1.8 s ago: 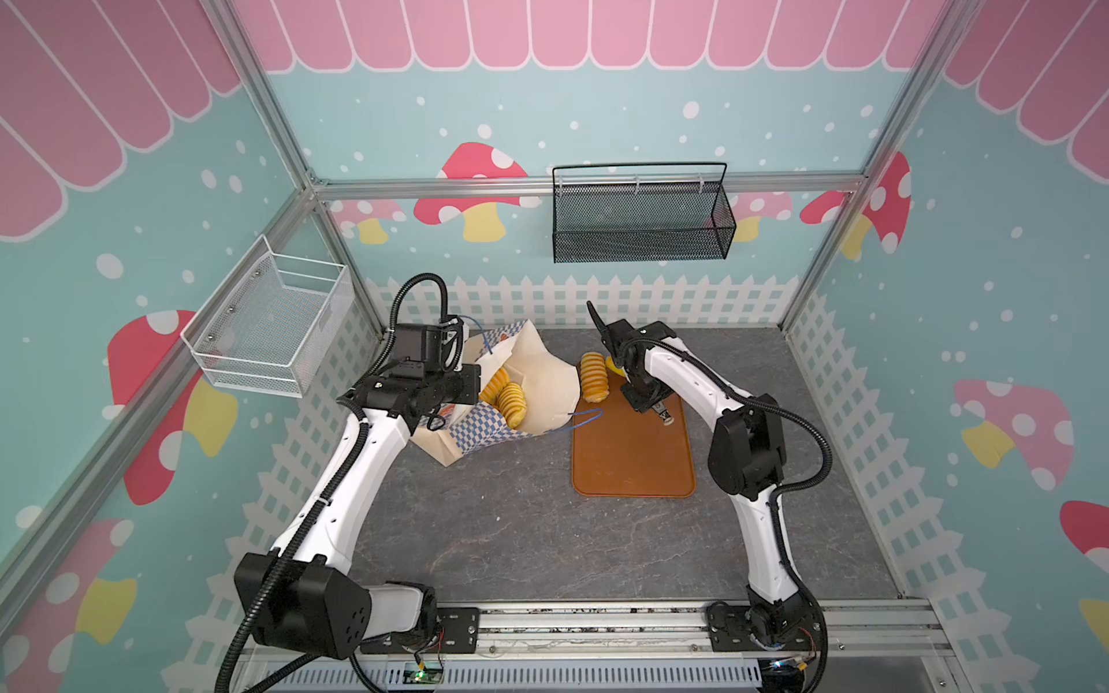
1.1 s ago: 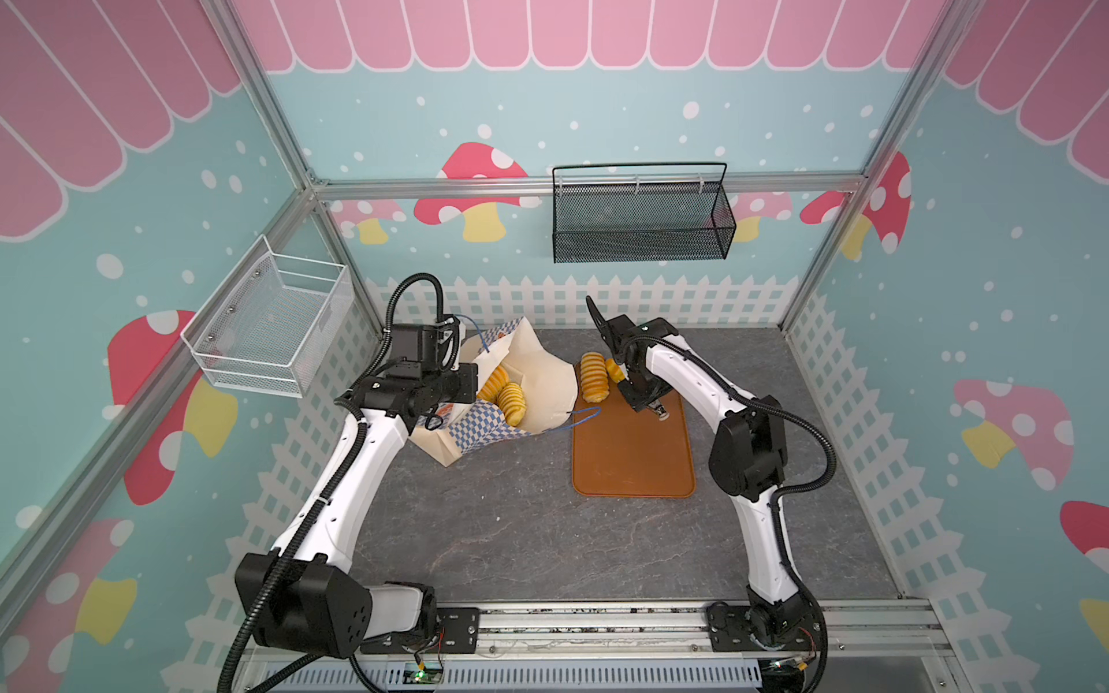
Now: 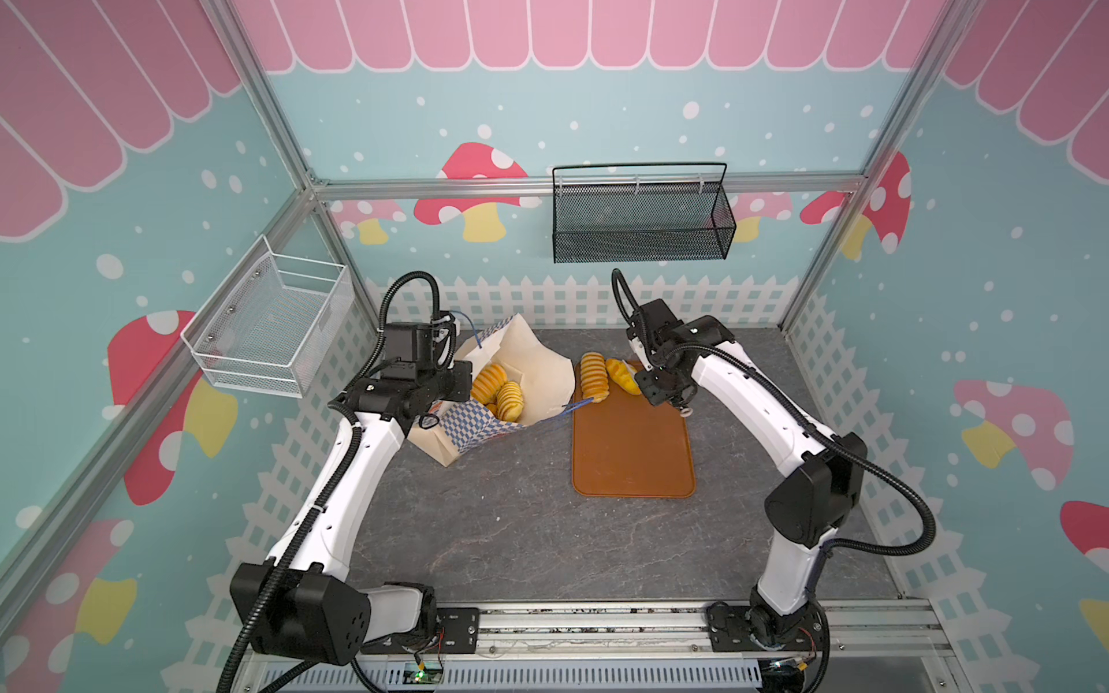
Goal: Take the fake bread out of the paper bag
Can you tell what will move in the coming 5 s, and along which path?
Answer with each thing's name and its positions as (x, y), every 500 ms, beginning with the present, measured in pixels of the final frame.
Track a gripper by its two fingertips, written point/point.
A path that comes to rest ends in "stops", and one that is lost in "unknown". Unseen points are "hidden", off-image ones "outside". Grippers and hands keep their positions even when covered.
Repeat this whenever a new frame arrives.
paper bag: (496, 388) (502, 398) (508, 407) (514, 412) (521, 412) stops
striped bread roll: (508, 400) (513, 410) (519, 419) (526, 424) (532, 425) (535, 425) stops
long ridged bread: (489, 383) (495, 390) (501, 397) (510, 399) (519, 398) stops
ring-shaped bread: (489, 409) (489, 416) (489, 424) (493, 429) stops
robot's left gripper: (464, 372)/(465, 372) (485, 364)/(486, 365) (488, 378)/(489, 379) (491, 369)/(492, 369) (507, 376)/(508, 377) stops
robot's right gripper: (652, 395)/(669, 381) (653, 388)/(670, 374) (634, 416)/(646, 398) (586, 453)/(594, 434) (569, 451)/(581, 433) (560, 457)/(575, 441) (557, 459)/(573, 442) (561, 458)/(573, 445) (577, 455)/(590, 441) stops

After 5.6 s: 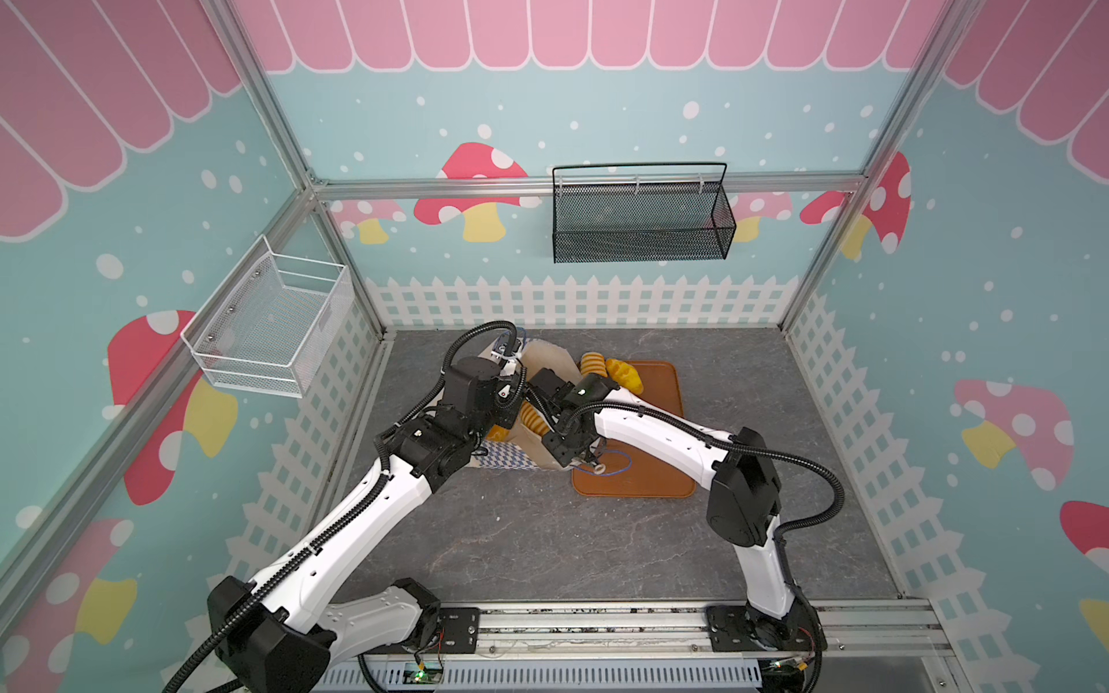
paper bag: (527, 407) (528, 405) (530, 405) (520, 395) (504, 392) (497, 392) (490, 393) (484, 393) stops
striped bread roll: (534, 418) (538, 411) (546, 401) (542, 380) (534, 369) (532, 347) (530, 325) (573, 332) (622, 344) (665, 363) (658, 363)
long ridged bread: (518, 397) (520, 397) (523, 396) (522, 390) (507, 392) (497, 394) stops
robot's left gripper: (508, 377)/(509, 378) (505, 377)/(506, 377) (506, 372)/(507, 372) (508, 373)/(508, 374) (473, 358)/(474, 358) (445, 346)/(446, 346) (441, 342)/(442, 342) (448, 353)/(449, 353) (451, 355)/(452, 355) (459, 358)/(459, 358) (459, 361)/(460, 361)
robot's right gripper: (561, 455)/(577, 436) (569, 443)/(578, 432) (588, 438)/(595, 427) (583, 423)/(590, 412) (581, 414)/(588, 404) (583, 392)/(590, 383) (586, 384)/(594, 375) (624, 386)/(632, 378) (657, 399)/(665, 394) (687, 405)/(695, 402) (679, 398)/(687, 396)

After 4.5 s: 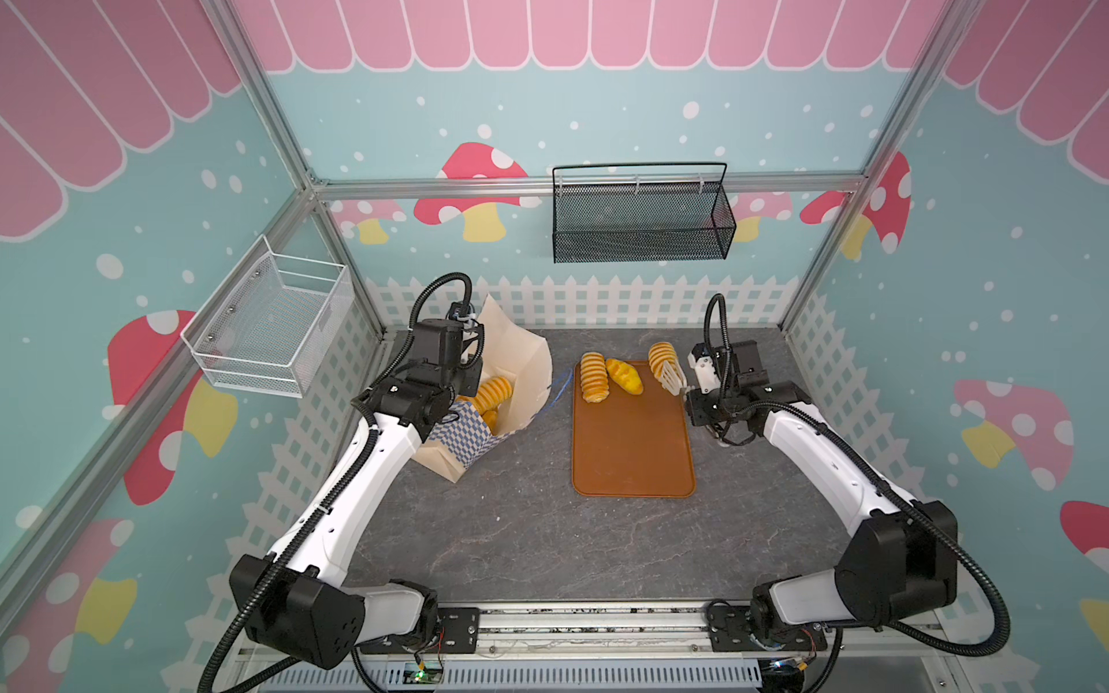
robot's left gripper: (458, 358)/(459, 358) (459, 361)/(460, 361) (459, 361)/(460, 362) (459, 362)/(460, 362) (460, 362)/(461, 362) (460, 362)/(461, 362) (461, 363)/(461, 363) (461, 363)/(462, 363) (451, 357)/(452, 357) (450, 320)/(451, 320) (452, 310)/(453, 310)

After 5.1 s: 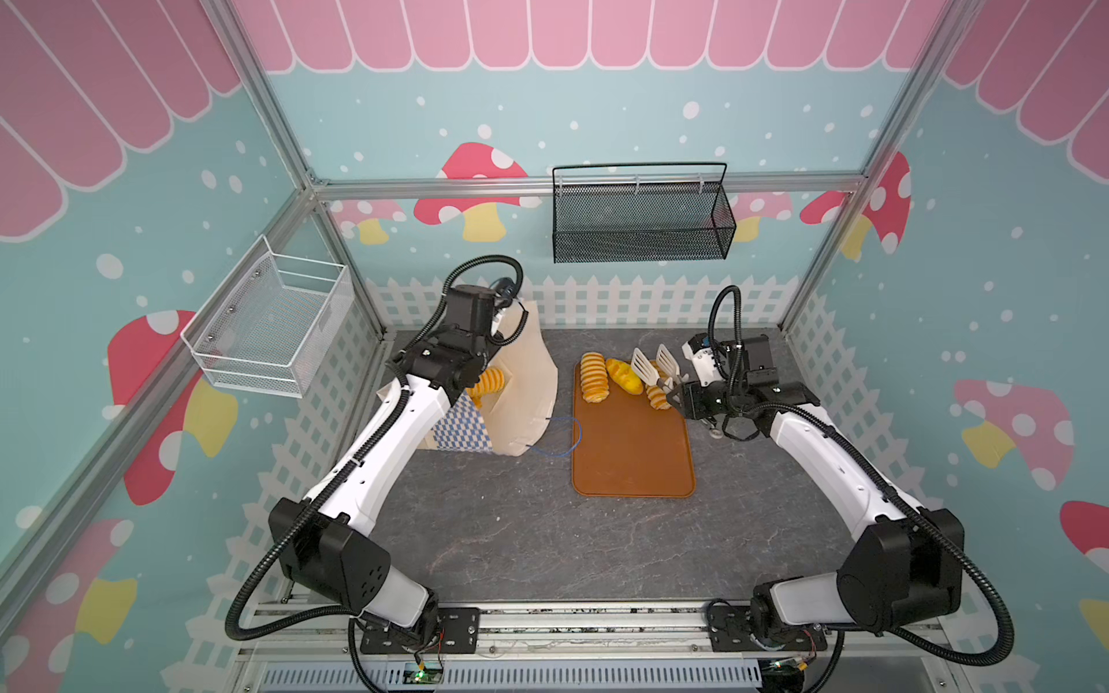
paper bag: (489, 388) (511, 386) (516, 402) (514, 416) (511, 421) (509, 419) (506, 421) (504, 423) (506, 426) stops
long ridged bread: (482, 383) (496, 381) (504, 392) (508, 403) (509, 407) (509, 406) (508, 406) (510, 407) (513, 408) stops
ring-shaped bread: hidden (490, 402) (488, 416) (488, 427) (489, 429) (488, 428) (487, 428) (487, 429) (487, 433) stops
robot's left gripper: (469, 320)/(470, 321) (481, 353)/(481, 353) (476, 355)/(477, 355) (477, 370)/(478, 371) (480, 372)/(480, 373) (475, 375)/(475, 376) (478, 378)/(479, 379) (485, 383)/(485, 384) (492, 388)/(492, 389) stops
robot's right gripper: (668, 399)/(687, 391) (625, 398)/(643, 386) (613, 391)/(630, 376) (584, 415)/(599, 398) (589, 424)/(603, 405) (605, 419)/(618, 396) (590, 423)/(598, 397) (578, 439)/(580, 414) (573, 441)/(572, 417) (571, 439)/(569, 416) (567, 437)/(564, 414)

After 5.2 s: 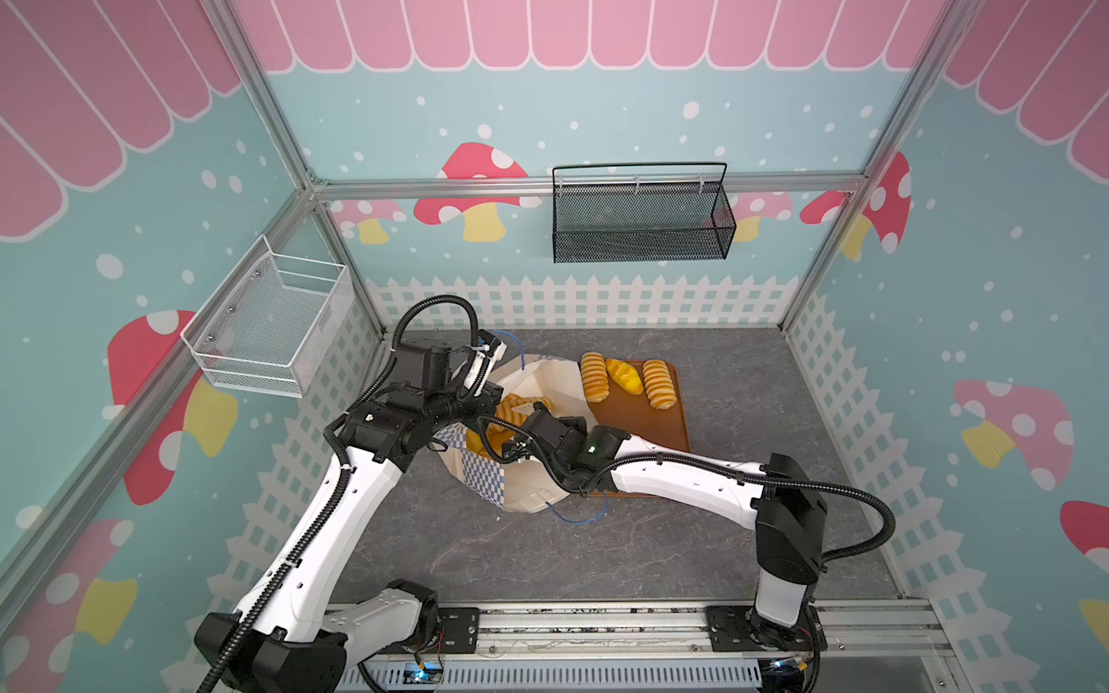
paper bag: (515, 431) (515, 433) (516, 433) (516, 433) (515, 428) (515, 430) (515, 430) (512, 418) (504, 406) (496, 398) (488, 396)
long ridged bread: (520, 412) (522, 412) (522, 412) (522, 412) (518, 411) (518, 411) (520, 411) (521, 402) (527, 388) (530, 375) (537, 368)
ring-shaped bread: (490, 440) (492, 442) (492, 442) (492, 442) (490, 438) (490, 438) (494, 438) (491, 433) (495, 422) (493, 413) (485, 412)
robot's left gripper: (500, 390)/(501, 391) (503, 393)/(503, 393) (503, 393)/(504, 394) (504, 394)/(505, 394) (501, 393)/(502, 393) (502, 392)/(502, 393) (501, 388)/(502, 388) (491, 378)/(492, 379) (483, 369)/(484, 369) (474, 362)/(475, 362) (453, 365)/(454, 365)
robot's right gripper: (566, 442)/(563, 419) (567, 444)/(564, 421) (571, 439)/(569, 416) (572, 439)/(569, 415) (566, 434)/(564, 410) (563, 435)/(562, 418) (569, 429)/(567, 415) (577, 426)/(576, 413) (586, 421)/(587, 408) (591, 415)/(592, 403) (595, 410)/(598, 398)

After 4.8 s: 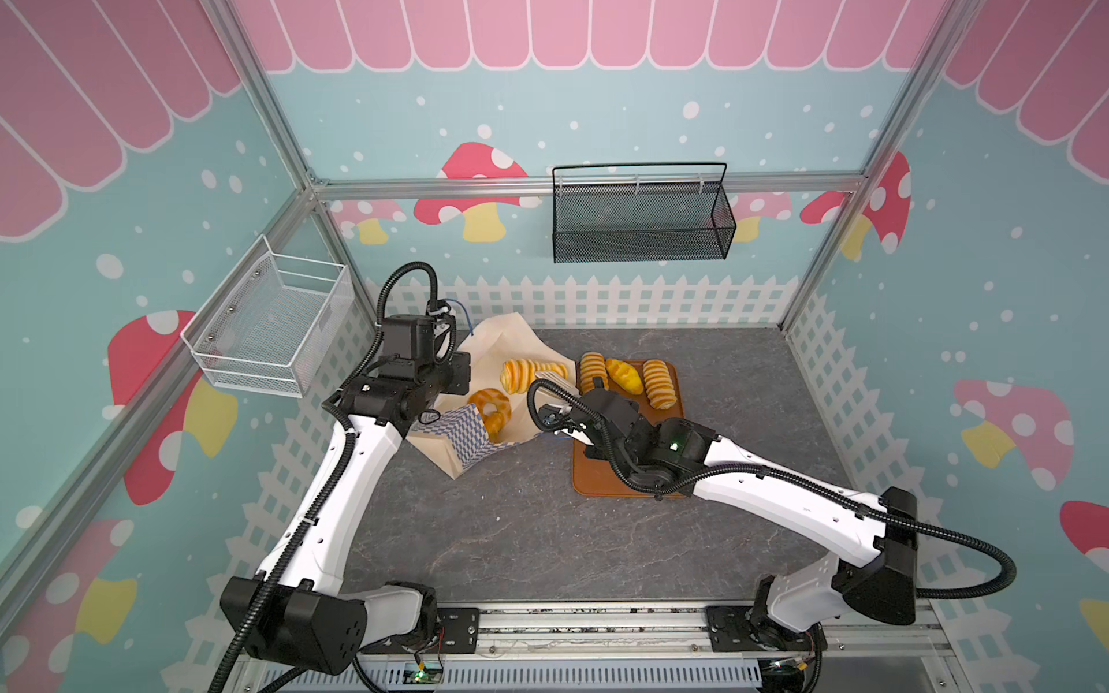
long ridged bread: (534, 374) (542, 359) (549, 334) (591, 325) (608, 375) (605, 412) stops
robot's left gripper: (459, 361)/(460, 361) (452, 367)/(453, 367) (452, 368)/(453, 368) (451, 373)/(452, 373) (448, 378)/(449, 378) (448, 381)/(449, 381) (448, 381)/(449, 381) (448, 382)/(449, 382) (446, 381)/(447, 382) (438, 377)/(439, 377) (443, 346)/(444, 346)
robot's right gripper: (594, 413)/(596, 401) (602, 407)/(605, 396) (608, 386)/(613, 375) (649, 365)/(656, 356) (647, 428)/(651, 419) (650, 441)/(652, 432) (644, 440)/(649, 424) (641, 439)/(648, 417) (643, 432)/(651, 410) (646, 411)/(659, 390) (638, 388)/(656, 367)

